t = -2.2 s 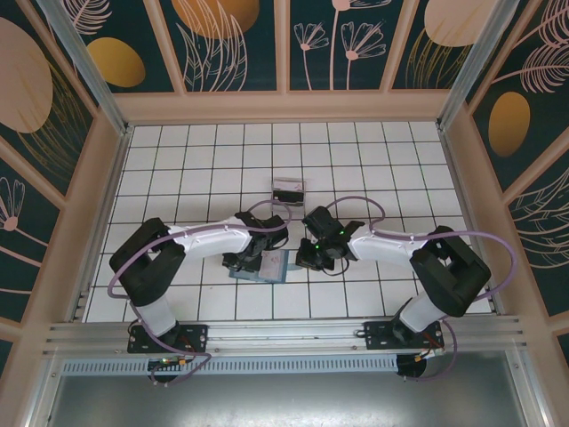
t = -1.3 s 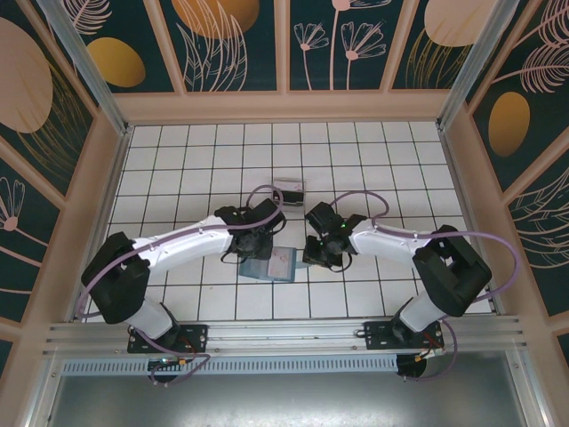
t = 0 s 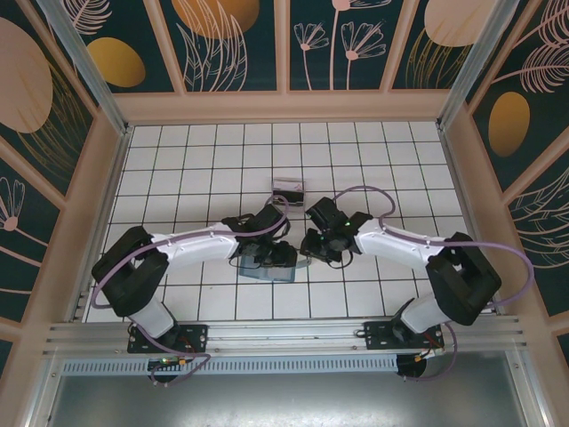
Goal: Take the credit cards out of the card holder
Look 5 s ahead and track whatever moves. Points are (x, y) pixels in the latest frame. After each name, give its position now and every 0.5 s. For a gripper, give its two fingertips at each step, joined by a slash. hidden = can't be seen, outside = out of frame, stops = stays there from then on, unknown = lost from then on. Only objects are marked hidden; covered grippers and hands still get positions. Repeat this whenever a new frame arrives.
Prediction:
blue card holder: (268, 263) (268, 263) (263, 262) (261, 262) (259, 262) (260, 262) (262, 261) (265, 260) (267, 258) (271, 256) (276, 254)
pale pink credit card: (279, 263) (279, 263) (275, 263) (272, 264) (270, 264) (270, 263) (273, 262) (276, 261) (278, 259) (283, 256) (287, 253)
robot's left gripper: (284, 263)/(293, 263) (284, 265)/(294, 265) (265, 262)/(276, 263) (255, 260)/(267, 262) (245, 255)/(258, 259) (238, 257)/(251, 261) (234, 261)/(247, 265) (240, 255)/(253, 256) (250, 247)/(261, 248) (269, 252)/(276, 252) (272, 250)/(277, 249)
robot's right gripper: (306, 252)/(314, 255) (311, 253)/(320, 256) (311, 252)/(320, 256) (311, 253)/(320, 256) (302, 252)/(314, 256) (294, 265)/(303, 268) (298, 265)/(298, 266) (307, 262)/(307, 262) (307, 262)/(308, 262) (312, 250)/(313, 250) (308, 239)/(316, 241)

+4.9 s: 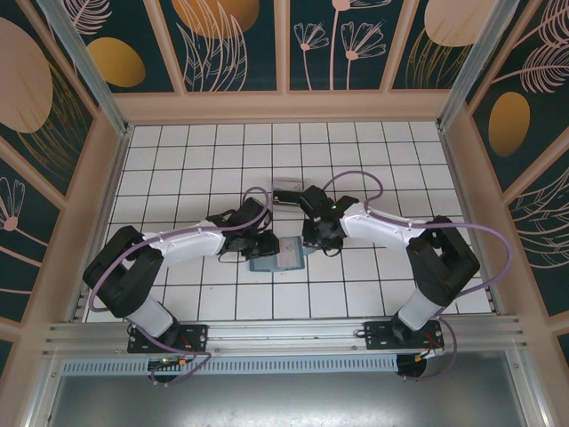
robot's right gripper: (310, 243)/(318, 244) (297, 238)/(305, 239) (294, 245)/(300, 246) (296, 247)/(298, 248) (296, 247)/(297, 247) (296, 247)/(297, 247) (295, 247)/(298, 247) (294, 249)/(303, 250) (298, 250)/(302, 251) stops

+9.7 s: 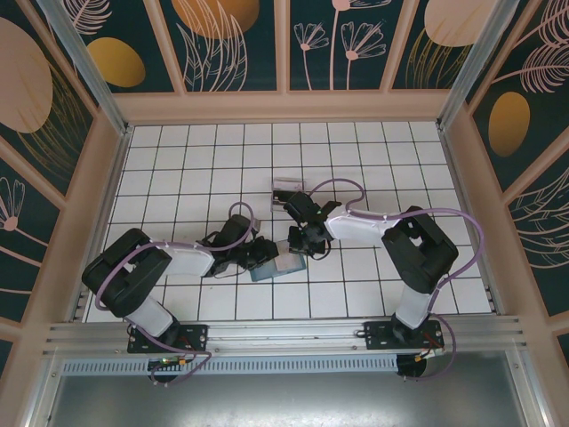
pale pink credit card: (283, 256) (280, 257) (276, 257) (265, 255) (261, 231) (266, 216) (275, 201) (282, 189) (286, 188) stops
robot's left gripper: (275, 256)/(279, 253) (275, 255)/(276, 254) (269, 256)/(270, 256) (262, 252)/(263, 252) (262, 226)/(262, 226) (268, 216)/(268, 217) (283, 193)/(283, 194) (289, 185)/(289, 186) (289, 185)/(289, 185) (291, 184)/(291, 185) (291, 177)/(291, 183)
robot's right gripper: (295, 251)/(299, 252) (296, 251)/(299, 252) (296, 251)/(299, 252) (296, 251)/(299, 251) (296, 243)/(301, 244) (316, 227)/(321, 228) (327, 223)/(332, 224) (334, 222)/(339, 223) stops

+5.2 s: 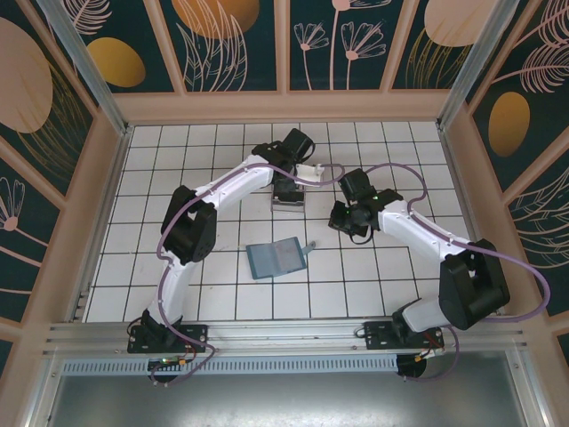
blue card holder: (276, 258) (276, 258) (274, 258) (271, 259) (269, 260) (268, 260) (267, 259) (266, 259) (265, 259) (262, 259) (260, 259)
robot's left gripper: (292, 175)/(291, 182) (289, 167)/(291, 174) (268, 163)/(280, 169) (269, 187)/(278, 188) (288, 245)/(296, 245) (290, 261)/(299, 260) (288, 264)/(297, 263) (280, 262)/(290, 262) (274, 261)/(284, 261) (258, 256)/(269, 257) (245, 252)/(259, 255)
robot's right gripper: (334, 224)/(339, 226) (318, 230)/(325, 232) (307, 245)/(310, 246) (303, 259)/(306, 259) (313, 243)/(322, 246) (322, 238)/(332, 243) stops

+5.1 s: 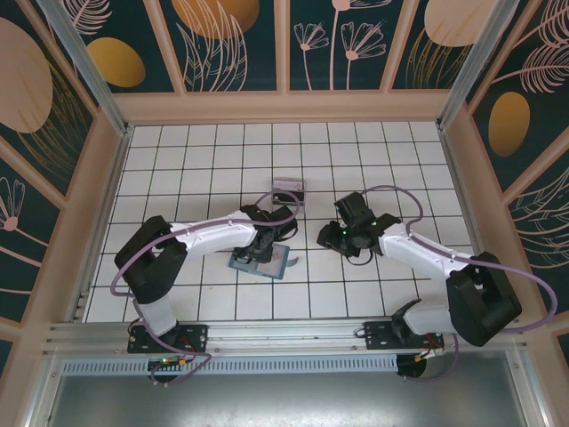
robot's left gripper: (243, 252)/(256, 255) (236, 253)/(250, 257) (234, 257)/(248, 260) (238, 260)/(246, 260) (249, 238)/(259, 239) (268, 246)/(274, 245) (265, 255)/(270, 254) (265, 256)/(270, 255) stops
robot's right gripper: (322, 241)/(332, 246) (298, 250)/(313, 254) (295, 262)/(299, 262) (302, 256)/(303, 256) (304, 255)/(305, 255) (305, 255)/(306, 255) (306, 255)/(307, 256) (307, 256)/(308, 256) (307, 256)/(308, 256) (302, 240)/(308, 241) (290, 251)/(295, 251)

